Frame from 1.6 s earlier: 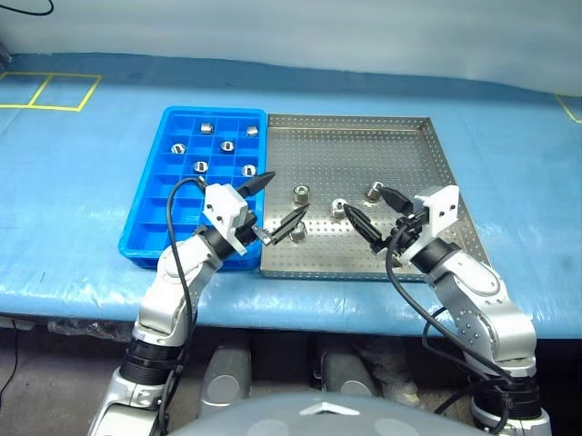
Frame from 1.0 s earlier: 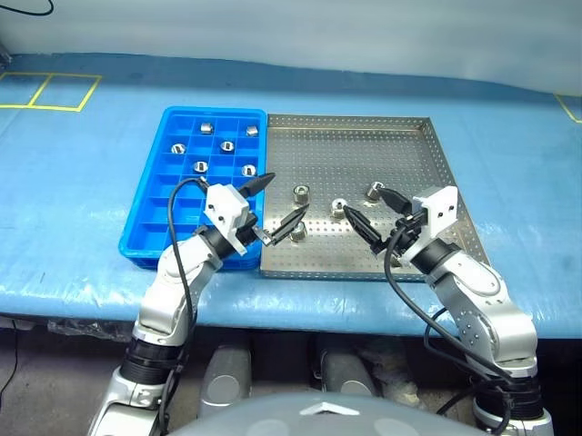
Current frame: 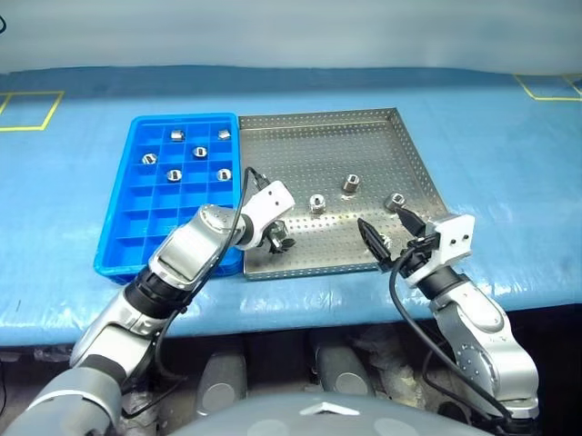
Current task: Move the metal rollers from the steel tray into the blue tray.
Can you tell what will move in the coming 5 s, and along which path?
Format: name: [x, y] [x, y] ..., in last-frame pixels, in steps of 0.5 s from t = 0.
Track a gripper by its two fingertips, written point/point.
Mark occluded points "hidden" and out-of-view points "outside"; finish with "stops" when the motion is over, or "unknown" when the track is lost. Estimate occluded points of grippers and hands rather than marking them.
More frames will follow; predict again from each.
metal roller: [279, 231] hidden hidden hidden hidden hidden hidden [162, 193] [145, 201] stops
metal roller: hidden hidden [321, 196] [331, 199] [331, 200] [314, 196] [308, 195] [296, 195] [282, 196] [282, 199] [264, 186]
metal roller: [317, 203] hidden hidden hidden hidden [348, 212] [346, 211] [335, 206] [320, 204] stops
metal roller: [351, 183] [370, 190] [390, 196] [409, 204] [414, 206] hidden hidden [371, 189] [353, 184] stops
metal roller: [224, 174] [243, 172] [262, 170] [282, 169] [283, 168] [263, 170] [258, 170] hidden [227, 175] [225, 177] [220, 179]
left gripper: [276, 223]/[294, 242] [226, 202]/[243, 213] [176, 181]/[193, 184] [162, 170]/[177, 170] [175, 163]/[191, 162] [175, 168]/[193, 166] [185, 165]/[212, 166] [252, 136]/[297, 150] [265, 172]/[292, 177] [271, 188]/[294, 195] [257, 181]/[276, 185]
right gripper: [357, 218]/[397, 207] [330, 209]/[365, 193] [304, 199]/[334, 180] [289, 200]/[316, 177] [290, 205]/[318, 183] [297, 207]/[326, 187] [302, 207]/[332, 188] [315, 209]/[348, 192] [331, 215]/[367, 202] [331, 213]/[367, 201] [327, 211]/[362, 198]

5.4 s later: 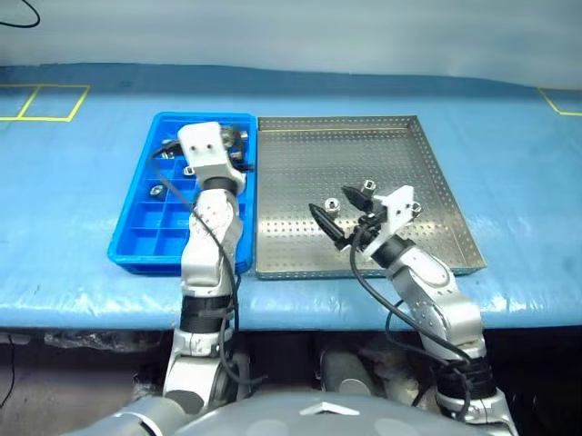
metal roller: [157, 192] [192, 178] [191, 178] [187, 177] [159, 187] [141, 195] [140, 196] [140, 196] [138, 197] [150, 192] [176, 181]
metal roller: [226, 137] hidden hidden [166, 224] [146, 239] [132, 252] [131, 252] [131, 250] [129, 253] [139, 245] [163, 232]
metal roller: [332, 207] hidden hidden [354, 212] [332, 207] [317, 204] [320, 203] [320, 203] [317, 199] [314, 190] hidden
metal roller: [367, 188] [401, 201] hidden hidden [358, 186] [350, 184] [349, 183] [350, 183] [347, 183] [358, 186] [380, 193]
metal roller: hidden [273, 171] [272, 169] [267, 168] [239, 170] [223, 173] [221, 173] [222, 173] [219, 173] [230, 171] [256, 168]
left gripper: [216, 133]/[236, 132] [176, 202]/[191, 200] [197, 192]/[223, 194] [226, 172]/[266, 177] [279, 172]/[315, 184] [293, 195]/[319, 208] [302, 202]/[318, 208] [308, 190]/[333, 200] [310, 192]/[328, 200] [269, 172]/[288, 177] [206, 172]/[223, 172]
right gripper: [309, 203]/[342, 187] [282, 211]/[307, 190] [292, 206]/[322, 188] [310, 198]/[343, 186] [336, 203]/[372, 194] [347, 208]/[386, 201] [343, 208]/[382, 201] [341, 208]/[380, 201] [337, 209]/[376, 202] [322, 206]/[358, 195] [297, 207]/[329, 192]

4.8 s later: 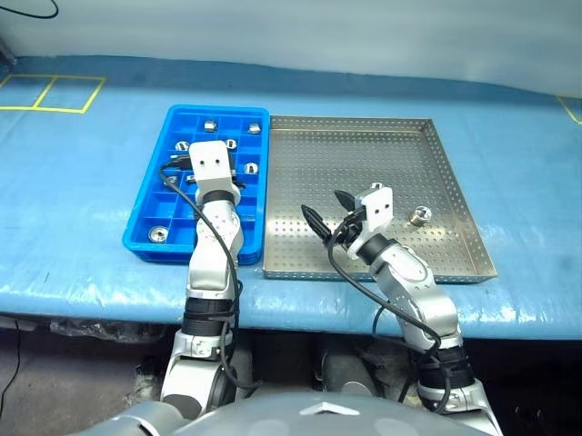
metal roller: [171, 183] [184, 180] [185, 181] [179, 181] [182, 179] [190, 176] [230, 168] [270, 161] [289, 159] stops
metal roller: [158, 234] [170, 228] [171, 228] [166, 231] [168, 229] [174, 226] [210, 214] [245, 202] [261, 199] stops
metal roller: hidden hidden hidden [195, 207] hidden hidden hidden [287, 188] [296, 188] stops
metal roller: [376, 191] [387, 196] [393, 196] hidden hidden [374, 180] [345, 169] [317, 158] [313, 170] stops
metal roller: [251, 168] [264, 167] [264, 167] [258, 168] [261, 167] [269, 168] [309, 170] [349, 173] [367, 176] hidden hidden
left gripper: [214, 154]/[231, 154] [194, 197]/[211, 197] [198, 183]/[244, 182] [242, 172]/[276, 183] [241, 177]/[276, 194] [238, 179]/[274, 199] [228, 187]/[264, 206] [218, 195]/[255, 213] [220, 191]/[258, 210] [227, 187]/[265, 207] [231, 187]/[269, 205]
right gripper: [302, 204]/[335, 190] [290, 211]/[321, 194] [304, 194]/[338, 184] [366, 160]/[400, 160] [372, 177]/[399, 176] [365, 178]/[385, 174] [336, 174]/[353, 164] [307, 171]/[321, 154] [306, 179]/[323, 157] [314, 179]/[316, 154] [321, 173]/[306, 161]

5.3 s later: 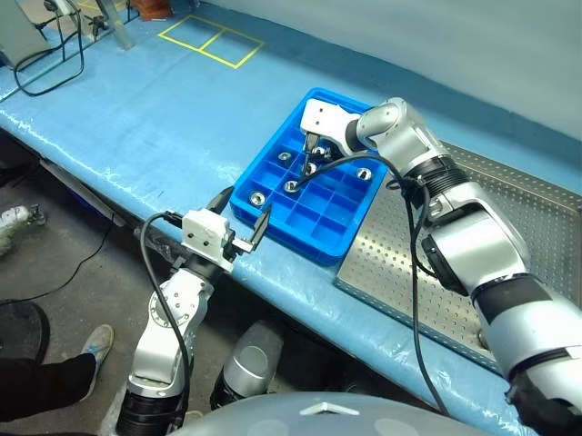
metal roller: [285, 157] [284, 157] [290, 157] [297, 156] [298, 156] [298, 156] [305, 156] [312, 156] [299, 154] [276, 155] [252, 156]
metal roller: [256, 199] [256, 198] [262, 198] [268, 197] [268, 197] [269, 197] [276, 195] [282, 193] [271, 193] [251, 194] [229, 197]
metal roller: [291, 187] [290, 187] [296, 186] [303, 186] [304, 186] [305, 187] [311, 186] [318, 185] [306, 184] [285, 183] [263, 183]
metal roller: [309, 169] [308, 169] [314, 169] [320, 169] [321, 169] [323, 170] [329, 169] [336, 168] [338, 160] [341, 156] [319, 155]
metal roller: [364, 173] [363, 173] [369, 175] [376, 177] [378, 177] [378, 178] hidden hidden [379, 175] [355, 169] [329, 163]
left gripper: [233, 186]/[270, 204] [231, 187]/[269, 203] [225, 196]/[263, 211] [225, 199]/[263, 213] [224, 198]/[263, 213] [223, 198]/[262, 212] [223, 197]/[262, 211] [224, 196]/[263, 210] [232, 189]/[271, 203] [245, 185]/[283, 203] [256, 182]/[292, 203]
right gripper: [325, 166]/[304, 170] [314, 173]/[305, 163] [312, 176]/[303, 162] [312, 176]/[299, 162] [318, 172]/[302, 162] [327, 164]/[305, 162] [334, 171]/[310, 166] [339, 178]/[315, 171] [341, 167]/[322, 158] [348, 164]/[336, 151] [332, 167]/[327, 146]

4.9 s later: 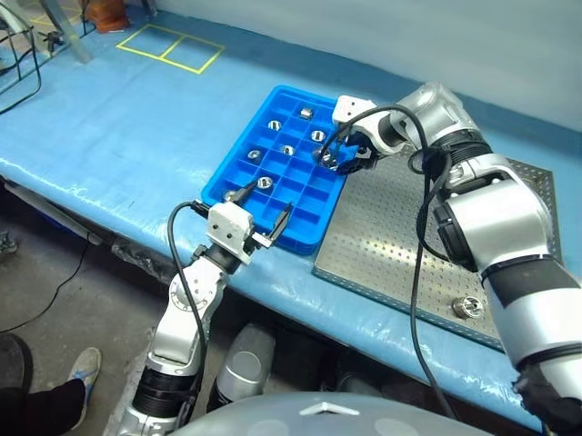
metal roller: [255, 155] [243, 157] [249, 156] [255, 155] [255, 155] [255, 155] [258, 155] [258, 155] hidden [174, 174] [163, 179]
metal roller: [231, 196] [221, 199] [227, 197] [232, 196] [232, 196] [232, 196] [233, 195] hidden hidden [160, 223] [151, 228]
metal roller: [265, 183] [255, 184] [260, 183] [265, 183] [266, 182] [266, 182] [268, 182] [268, 182] hidden [192, 198] [182, 202]
metal roller: [321, 155] [309, 153] [315, 155] [320, 156] [321, 156] [321, 154] [323, 153] [321, 97] [317, 106] [309, 115] [300, 129]
metal roller: [331, 163] [320, 163] [326, 163] [332, 163] [333, 163] [332, 163] [334, 163] hidden [309, 133] [296, 144] hidden
left gripper: [255, 182]/[291, 203] [260, 183]/[296, 203] [255, 189]/[290, 208] [248, 192]/[283, 209] [251, 187]/[286, 206] [252, 186]/[288, 206] [248, 189]/[284, 208] [245, 164]/[283, 181] [244, 121]/[284, 138] [288, 134]/[322, 157] [293, 145]/[310, 163]
right gripper: [337, 170]/[329, 150] [309, 154]/[318, 130] [313, 152]/[323, 135] [316, 150]/[327, 140] [316, 152]/[326, 143] [315, 156]/[324, 146] [317, 160]/[325, 152] [314, 110]/[321, 103] [305, 121]/[315, 114] [296, 129]/[306, 123] [287, 139]/[296, 134]

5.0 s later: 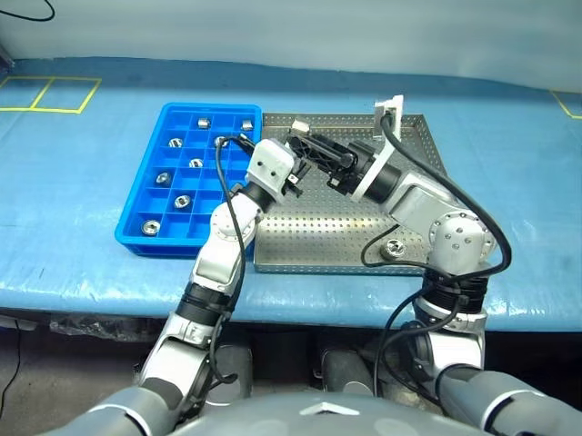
metal roller: [300, 129] [296, 131] [301, 118] [309, 109] [307, 112] [294, 123] [292, 127] [310, 94] [304, 103] [296, 114] [296, 117]
metal roller: hidden hidden [287, 146] [293, 136] [292, 139] [281, 150] [279, 153] [260, 144] [241, 154] hidden hidden
left gripper: [293, 145]/[310, 163] [287, 148]/[306, 164] [284, 145]/[304, 155] [287, 141]/[302, 149] [276, 132]/[306, 151] [278, 136]/[304, 159] [279, 144]/[296, 162] [256, 139]/[277, 137] [236, 149]/[255, 149] [235, 148]/[254, 148] [230, 153]/[249, 153]
right gripper: [287, 139]/[296, 134] [284, 141]/[293, 136] [289, 130]/[298, 124] [293, 120]/[303, 115] [292, 121]/[302, 117] [279, 132]/[290, 128] [278, 136]/[290, 133] [296, 107]/[305, 101] [290, 115]/[299, 109] [282, 125]/[291, 120] [283, 128]/[292, 123]

